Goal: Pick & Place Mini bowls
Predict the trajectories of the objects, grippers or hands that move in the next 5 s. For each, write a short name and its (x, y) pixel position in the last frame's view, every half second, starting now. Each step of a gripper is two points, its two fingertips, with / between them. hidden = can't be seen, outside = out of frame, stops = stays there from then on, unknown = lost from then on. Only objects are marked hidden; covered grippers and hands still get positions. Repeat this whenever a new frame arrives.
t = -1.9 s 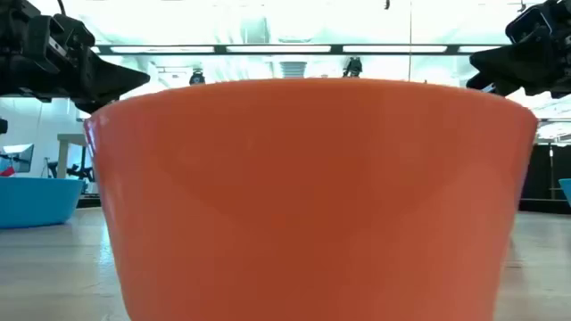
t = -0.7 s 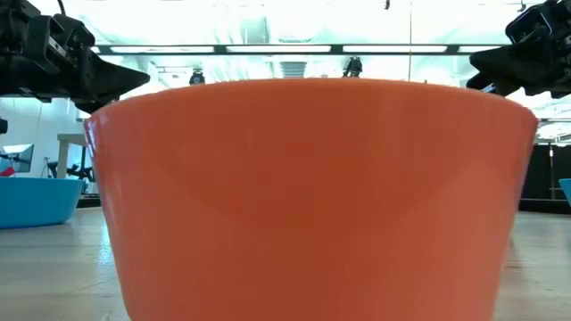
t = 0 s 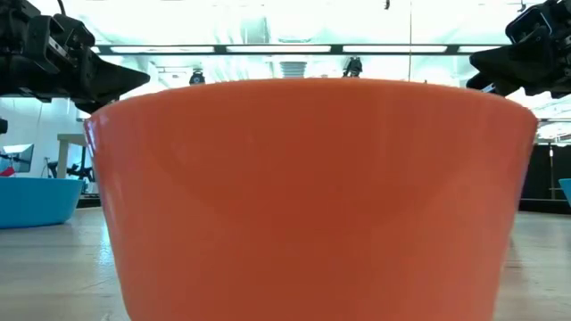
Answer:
robot's left gripper: (148, 87)/(148, 87) (148, 87)/(148, 87) (148, 87)/(148, 87) (148, 87)/(148, 87) (148, 87)/(148, 87) (147, 60)/(147, 60) (123, 55)/(123, 55) (89, 80)/(89, 80) (87, 94)/(87, 94) (89, 112)/(87, 110) (82, 144)/(72, 140)
robot's right gripper: (466, 82)/(466, 82) (466, 69)/(465, 69) (458, 26)/(458, 26) (446, 18)/(446, 18) outside outside stops

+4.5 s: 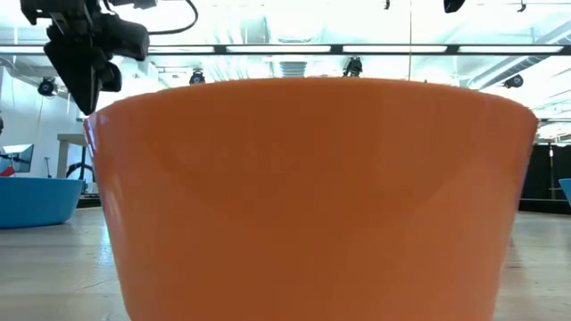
blue mini bowl: (27, 202) (27, 202) (27, 202) (24, 202) (35, 160) (94, 106) (161, 72) (152, 91) (144, 109) (132, 113) (126, 120)
robot's left gripper: (89, 112)/(87, 110) (82, 144)/(72, 140) (79, 176)/(68, 174) (66, 197)/(54, 196) (59, 175)/(58, 175) (123, 91)/(123, 91) (144, 86)/(144, 86) (123, 105)/(123, 105) (123, 108)/(123, 108) (103, 92)/(103, 92) (98, 106)/(98, 106)

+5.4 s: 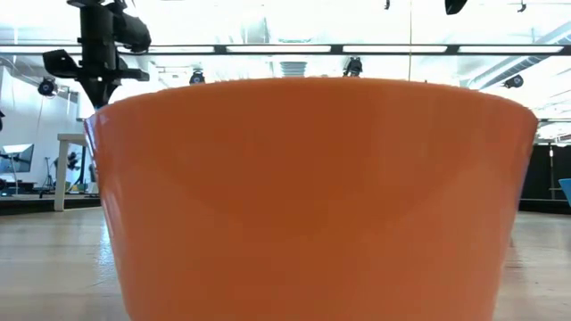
robot's left gripper: (99, 112)/(99, 112) (98, 113)/(101, 113) (93, 110)/(100, 111) (103, 74)/(103, 74) (109, 95)/(109, 95) (114, 107)/(114, 107) (114, 108)/(114, 108) (112, 118)/(112, 118) (113, 118)/(113, 118) (123, 69)/(123, 69) (140, 38)/(140, 38)

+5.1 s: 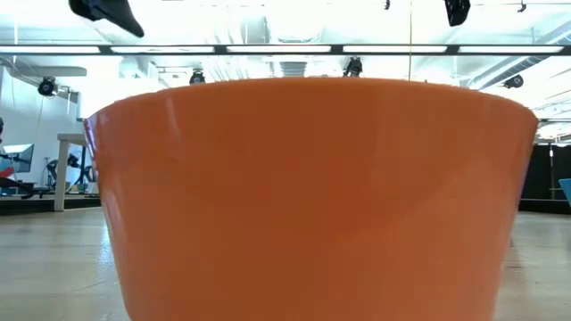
robot's left gripper: (143, 33)/(143, 33) (152, 20)/(152, 20) (153, 19)/(153, 19) (153, 19)/(153, 19) (154, 19)/(154, 19) (154, 19)/(154, 19) (154, 19)/(154, 19) (154, 19)/(154, 19) (154, 19)/(154, 19) (160, 28)/(161, 27) (203, 19)/(206, 18)
robot's right gripper: (399, 7)/(399, 8) (376, 13)/(376, 13) (351, 77)/(351, 78) (332, 127)/(333, 127) (323, 160)/(333, 163) (326, 190)/(338, 193) (322, 201)/(334, 204) (328, 202)/(329, 202) (328, 162)/(328, 162) (333, 107)/(333, 107) (318, 79)/(318, 79)

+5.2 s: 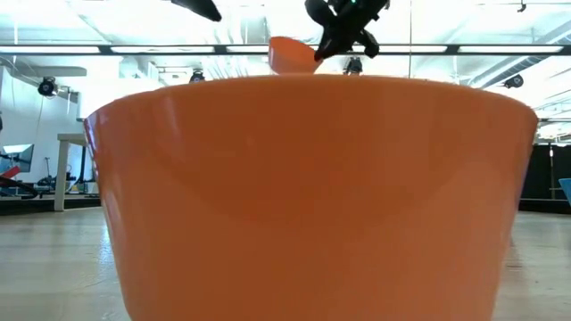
orange mini bowl: (294, 59) (290, 52) (287, 45) (284, 42) (282, 43) (280, 44) (252, 53) (209, 70) (195, 79) (193, 79) (191, 81)
robot's left gripper: (217, 19)/(221, 20) (244, 10)/(251, 9) (258, 18)/(265, 16) (257, 32)/(264, 31) (257, 33)/(257, 33) (258, 35)/(258, 35) (234, 41)/(234, 41) (192, 58)/(192, 58) (185, 67)/(185, 67) (182, 69)/(182, 69) (180, 69)/(180, 69)
robot's right gripper: (313, 71)/(313, 71) (305, 52)/(305, 52) (303, 50)/(303, 50) (302, 49)/(303, 49) (302, 49)/(302, 49) (299, 46)/(303, 48) (301, 21)/(309, 27) (316, 6)/(324, 13) outside outside outside

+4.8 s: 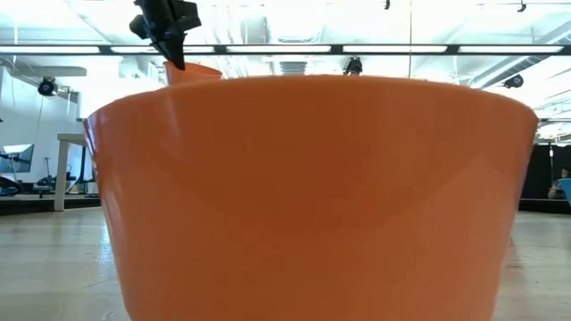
robot's left gripper: (181, 69)/(181, 69) (178, 70)/(178, 70) (166, 82)/(166, 82) (171, 104)/(171, 104) (174, 119)/(174, 119) (172, 119)/(172, 119) (166, 118)/(169, 119) (187, 110)/(190, 109) (166, 120)/(166, 120) (157, 119)/(157, 120) (168, 105)/(168, 105)

